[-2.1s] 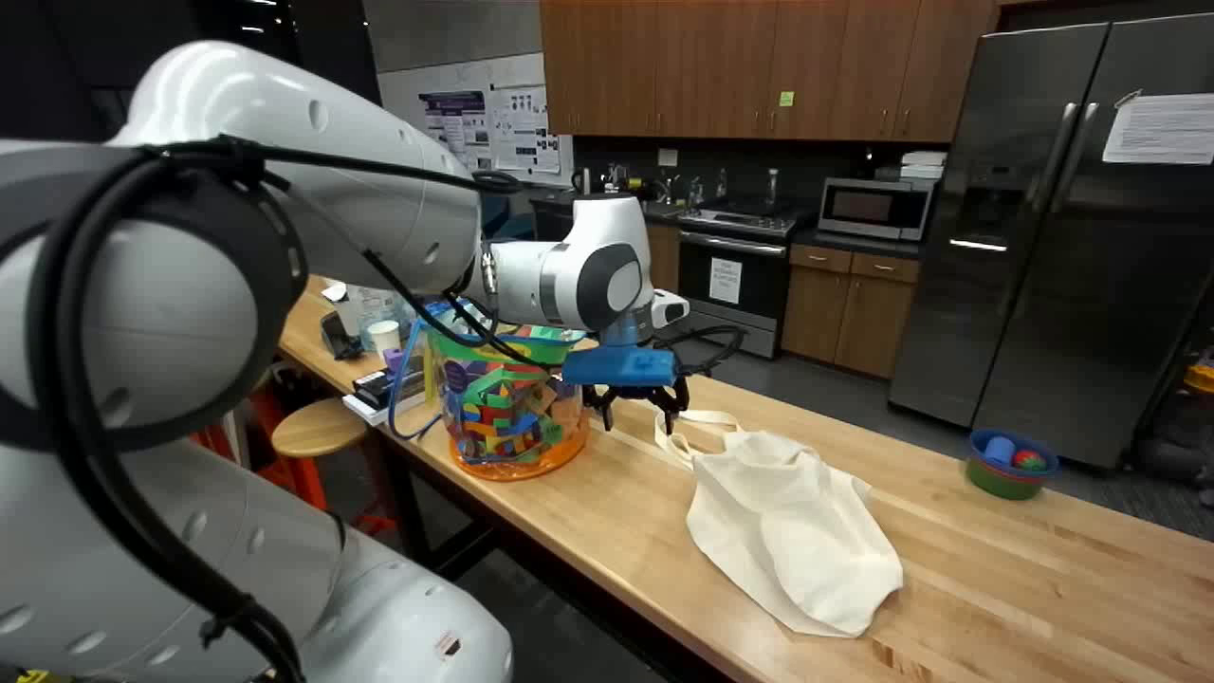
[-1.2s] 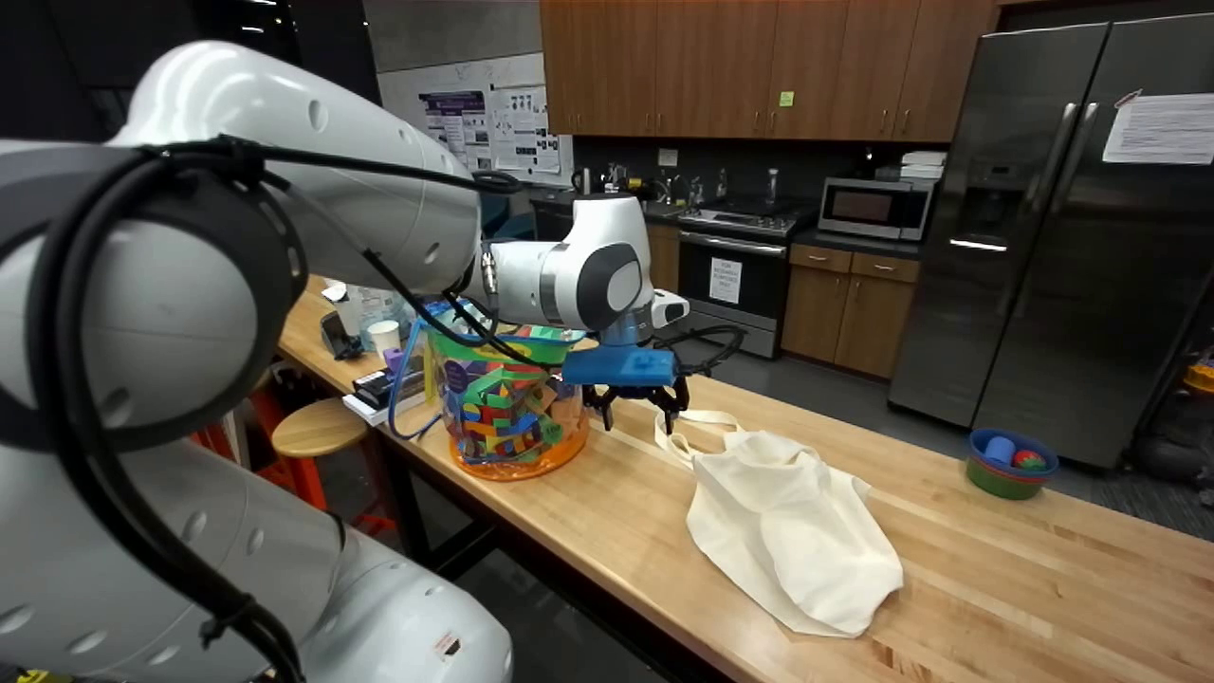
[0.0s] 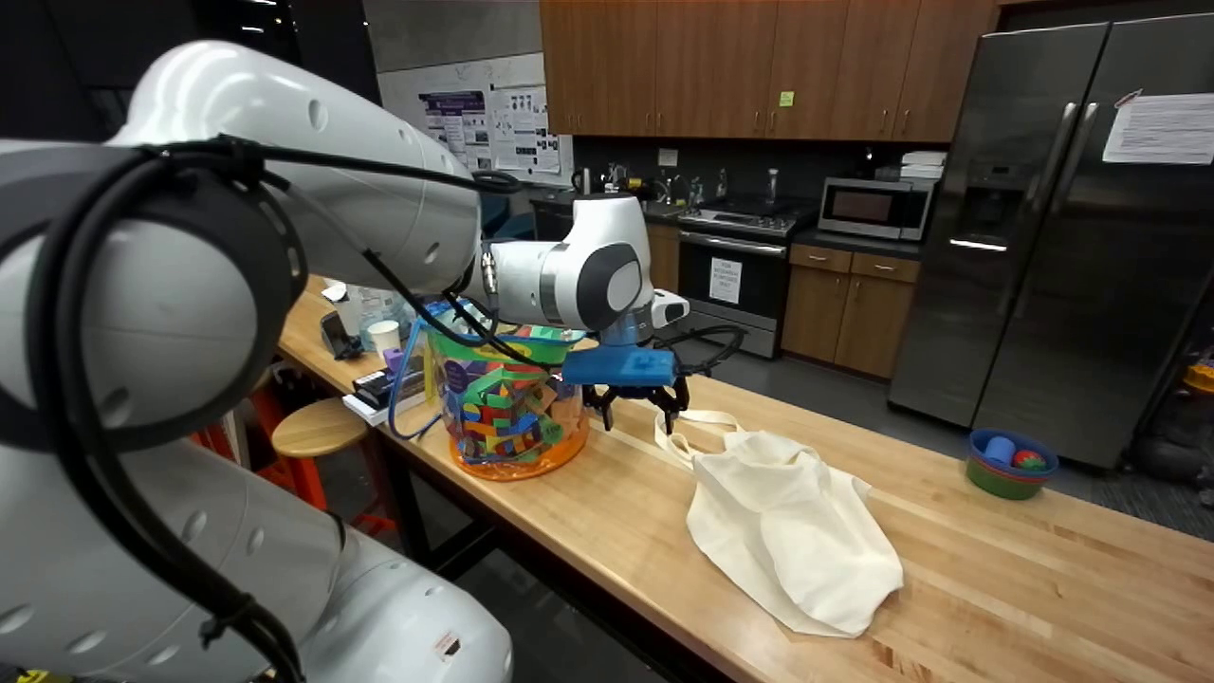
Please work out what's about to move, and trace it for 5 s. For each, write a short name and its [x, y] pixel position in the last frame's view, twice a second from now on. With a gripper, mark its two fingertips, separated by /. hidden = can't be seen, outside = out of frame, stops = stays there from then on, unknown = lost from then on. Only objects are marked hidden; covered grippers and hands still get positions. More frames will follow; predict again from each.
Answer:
gripper: [668, 431]/[613, 429] [668, 431]/[613, 429] [668, 431]/[613, 429] [671, 426]/[616, 423] [691, 418]/[635, 414] [719, 448]/[662, 443] [781, 466]/[719, 469] [774, 485]/[714, 484] [770, 480]/[713, 479] [770, 462]/[716, 465] [752, 462]/[700, 468]

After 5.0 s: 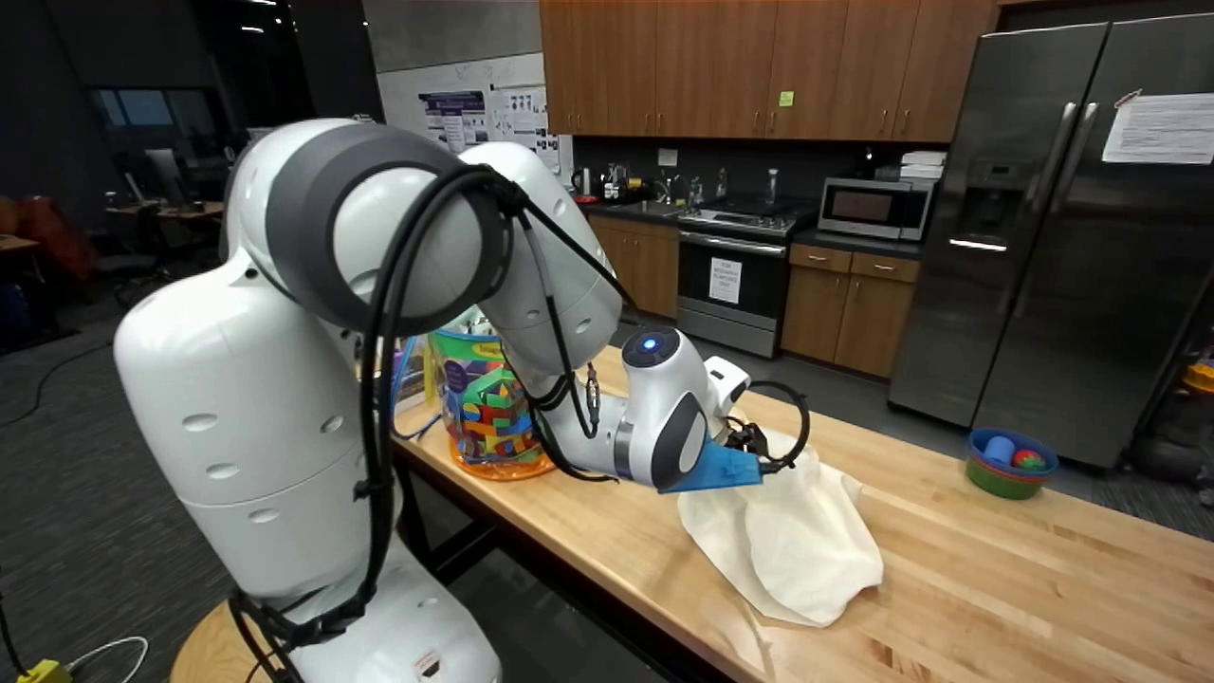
cream canvas tote bag: [774, 520] [774, 518] [778, 513] [778, 503] [752, 480] [706, 445] [703, 430] [720, 430] [759, 447] [807, 471] [848, 501]
gripper: [752, 462]/[700, 468] [746, 473]/[718, 477] [744, 465]/[741, 465] [768, 448]/[766, 448] [740, 415]/[738, 415] [695, 383]/[693, 383] [691, 368]/[689, 369] [725, 370]/[723, 370] [775, 384]/[773, 384] [830, 399]/[827, 399] [876, 417]/[873, 417]

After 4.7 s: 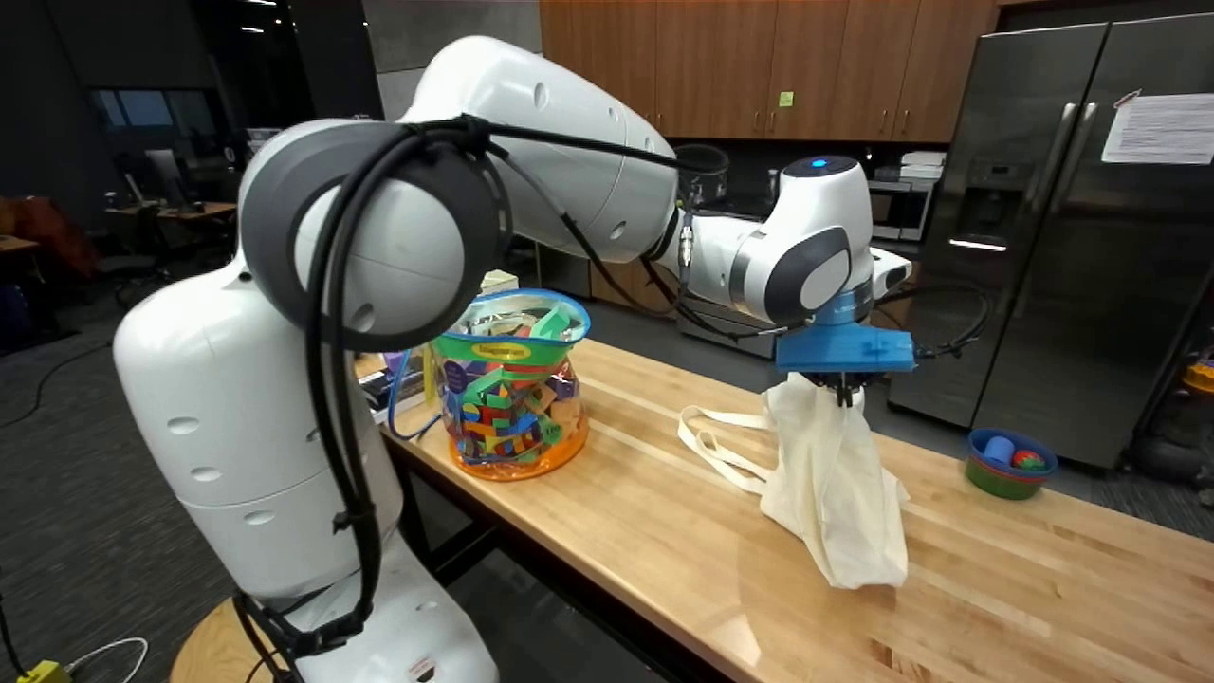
cream canvas tote bag: [823, 478] [861, 512] [817, 528] [768, 543] [727, 540] [708, 489] [688, 438] [675, 391] [670, 351] [662, 314] [644, 284]
gripper: [847, 403]/[844, 403] [886, 429]/[882, 429] [875, 487]/[872, 487] [782, 510]/[779, 509] [697, 463]/[694, 462] [651, 419]/[649, 420] [677, 375]/[675, 375] [686, 318]/[684, 319] [673, 277]/[671, 277] [665, 234]/[663, 235] [638, 196]/[636, 197]

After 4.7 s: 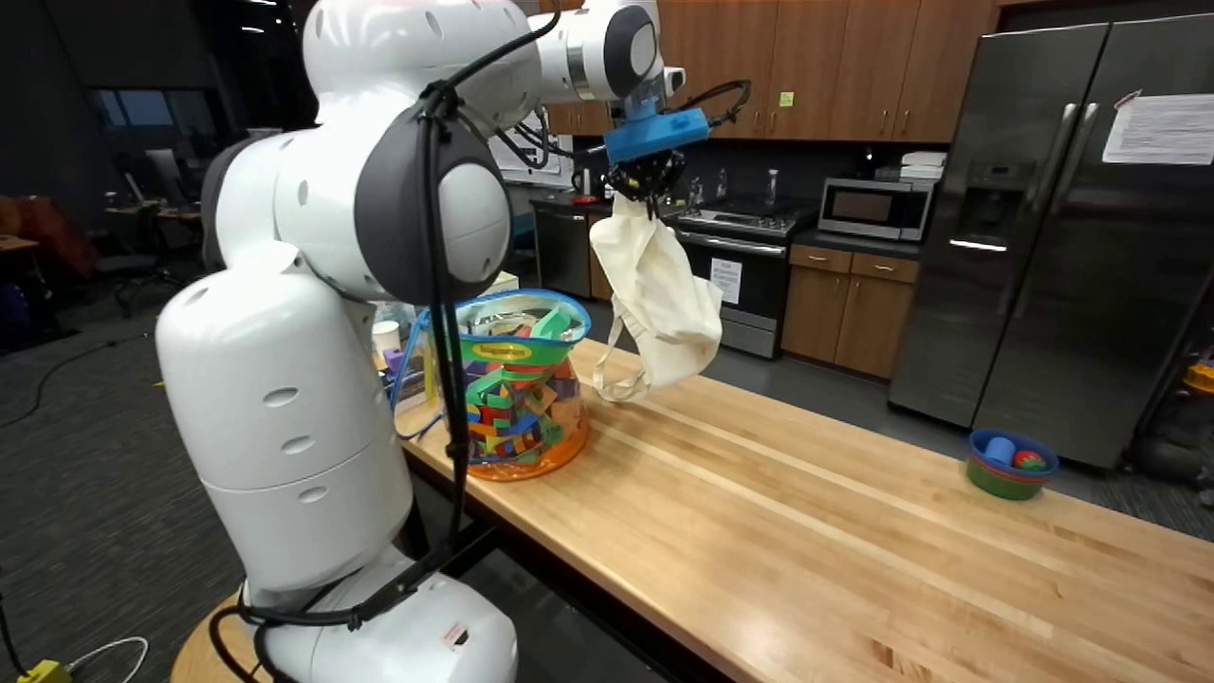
cream canvas tote bag: [658, 298] [631, 271] [603, 245] [585, 226] [538, 268] [524, 326] stops
gripper: [654, 217]/[652, 218] [622, 180]/[620, 181] [597, 159]/[595, 159] [568, 136]/[566, 137] [490, 211]/[488, 212] [474, 291]/[472, 292] [486, 301]/[473, 307] [486, 301]/[473, 308] [486, 301]/[473, 308] [490, 301]/[471, 310] [489, 309]/[488, 309]

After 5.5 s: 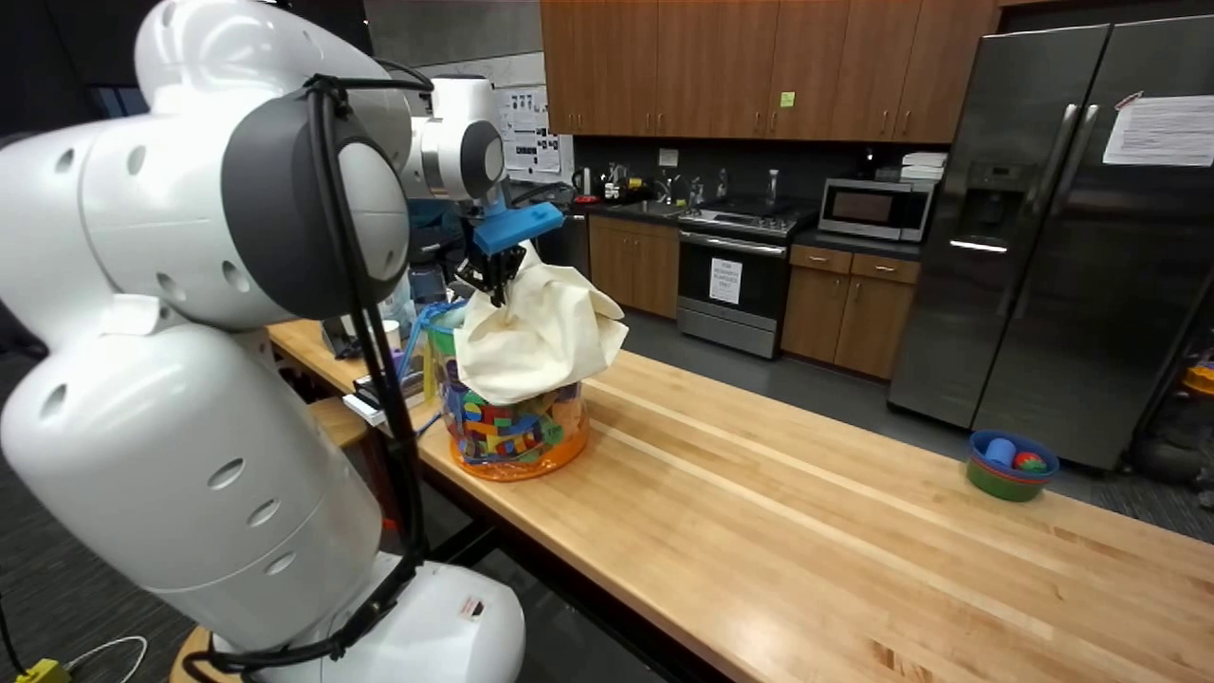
cream canvas tote bag: [541, 330] [548, 313] [550, 288] [570, 271] [592, 265] [627, 275] [657, 295] [615, 301] [560, 311] [545, 340] [594, 389]
gripper: [501, 305]/[500, 306] [523, 266]/[522, 266] [536, 226]/[535, 227] [562, 201]/[561, 201] [601, 191]/[599, 192] [634, 188]/[632, 188] [649, 191]/[647, 191] [620, 200]/[619, 200] [539, 206]/[537, 207] [533, 230]/[531, 230] [612, 292]/[611, 292]

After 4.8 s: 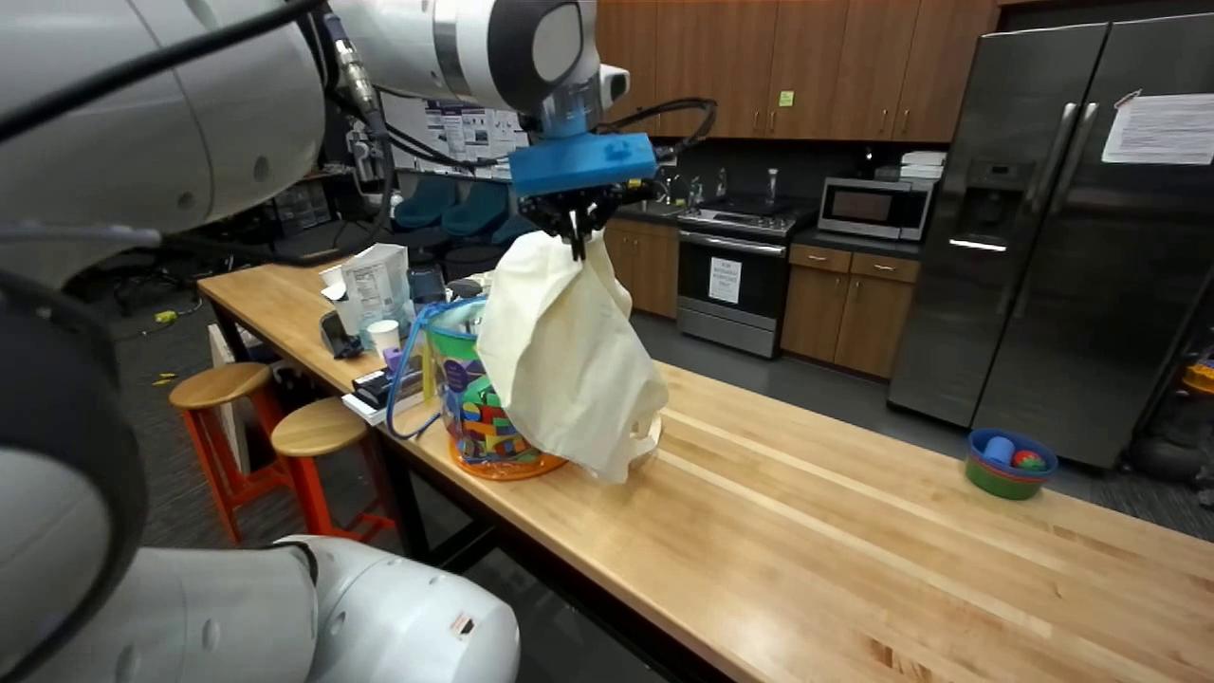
cream canvas tote bag: [569, 357] [631, 439] [656, 476] [674, 452] [690, 429] [696, 420] [670, 465] [640, 493] stops
gripper: [584, 261]/[582, 262] [645, 343]/[643, 343] [678, 382]/[676, 382] [688, 363]/[687, 363] [705, 342]/[703, 342] [709, 332]/[708, 332] [715, 334]/[697, 334] [715, 334]/[698, 334] [732, 351]/[695, 350] [741, 355]/[683, 346] [686, 359]/[634, 344]

